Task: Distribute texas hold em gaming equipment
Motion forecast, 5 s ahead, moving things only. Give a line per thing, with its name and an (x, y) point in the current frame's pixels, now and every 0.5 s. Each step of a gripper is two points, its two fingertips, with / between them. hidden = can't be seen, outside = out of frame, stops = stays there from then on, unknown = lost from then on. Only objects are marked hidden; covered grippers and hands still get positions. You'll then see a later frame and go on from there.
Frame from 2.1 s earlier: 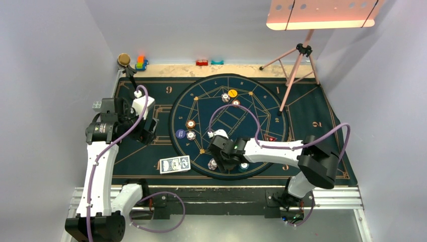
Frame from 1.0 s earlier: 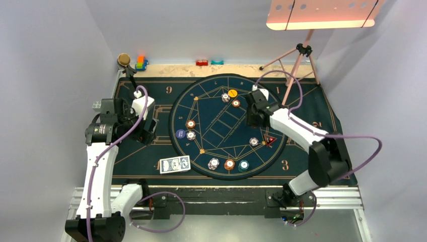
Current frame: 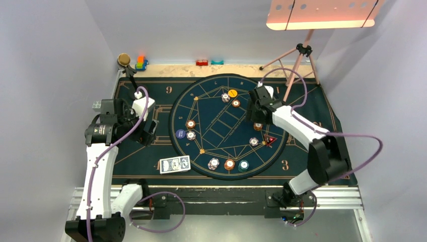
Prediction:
right gripper: (250, 121)/(266, 123) (231, 154)/(247, 155) (234, 159)/(248, 159) (237, 164)/(250, 164) (227, 157)/(237, 156) (205, 141)/(215, 139) (198, 133)/(208, 131) (195, 129)/(208, 127) (215, 140)/(230, 139) (234, 158)/(249, 157) (238, 165)/(250, 164)

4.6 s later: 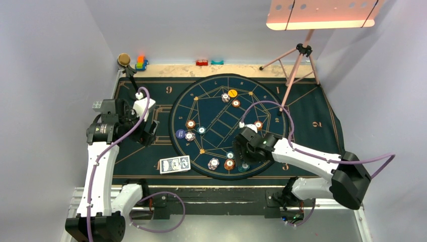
right gripper: (238, 162)/(252, 162) (238, 166)/(250, 165) (238, 159)/(249, 159) (223, 112)/(233, 110) (215, 112)/(226, 111) (214, 110)/(227, 109) (214, 108)/(229, 107) (229, 147)/(244, 146) (236, 166)/(251, 164) (237, 168)/(250, 166) (240, 165)/(250, 165)

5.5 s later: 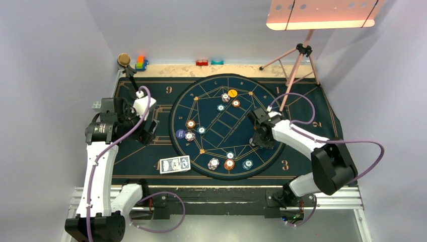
deck of playing cards: (175, 164) (175, 164) (175, 164) (175, 164) (175, 166) (175, 166) (175, 163) (175, 164) (176, 161) (182, 148) (182, 143)
left gripper: (147, 143)/(153, 132) (147, 143)/(153, 132) (159, 163)/(165, 151) (164, 168)/(166, 155) (169, 173)/(169, 159) (170, 173)/(170, 159) (170, 170)/(170, 156) (171, 172)/(171, 158) (172, 169)/(171, 155) (177, 155)/(174, 143) (177, 152)/(174, 139)
right gripper: (256, 144)/(266, 146) (254, 144)/(268, 148) (254, 136)/(269, 141) (247, 128)/(262, 133) (243, 122)/(257, 127) (243, 121)/(257, 126) (242, 121)/(256, 126) (242, 121)/(256, 126) (238, 122)/(251, 127) (211, 131)/(219, 136) (192, 133)/(196, 139)

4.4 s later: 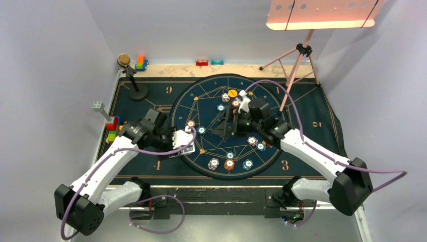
blue-backed playing card: hidden hidden hidden hidden hidden (184, 141) (186, 141) (191, 139) (198, 132) (204, 123) (203, 118)
right gripper: (213, 130)/(222, 136) (194, 132)/(199, 139) (182, 134)/(184, 141) (179, 135)/(181, 141) (178, 134)/(180, 140) (180, 134)/(182, 139) (184, 134)/(185, 137) (191, 133)/(192, 135) (198, 126)/(199, 128) (205, 117)/(206, 119) (205, 112)/(207, 114)

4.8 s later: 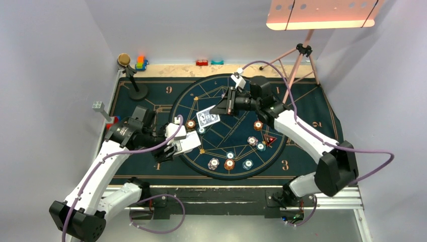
blue-backed playing card: (208, 116) (192, 121) (176, 126) stops
blue-backed playing card: hidden hidden hidden hidden (188, 140) (187, 140) (188, 137) (197, 126) (206, 114) (216, 105) (226, 96)
right gripper: (209, 111)/(211, 113) (196, 113)/(198, 115) (182, 116)/(185, 118) (187, 122)/(193, 126) (188, 134)/(192, 138) (183, 137)/(186, 141) (188, 136)/(189, 138) (198, 125)/(200, 127) (209, 113)/(210, 115) (219, 103)/(221, 105) (230, 93)/(233, 96)

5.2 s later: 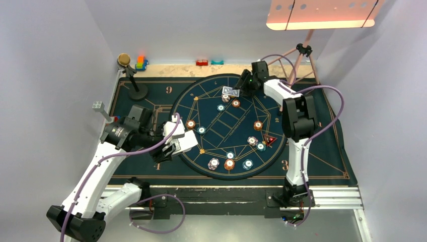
blue-backed playing card: hidden hidden (186, 141) (185, 141) (186, 140) (190, 138) (193, 136) (207, 126) (237, 140) (252, 145) (254, 146)
right gripper: (235, 88)/(238, 91) (217, 97)/(225, 102) (188, 136)/(192, 140) (181, 142)/(184, 146) (184, 140)/(185, 142) (190, 136)/(192, 138) (197, 131)/(198, 133) (213, 120)/(214, 122) (242, 134)/(243, 136) (253, 137)/(256, 141) (228, 120)/(236, 127)

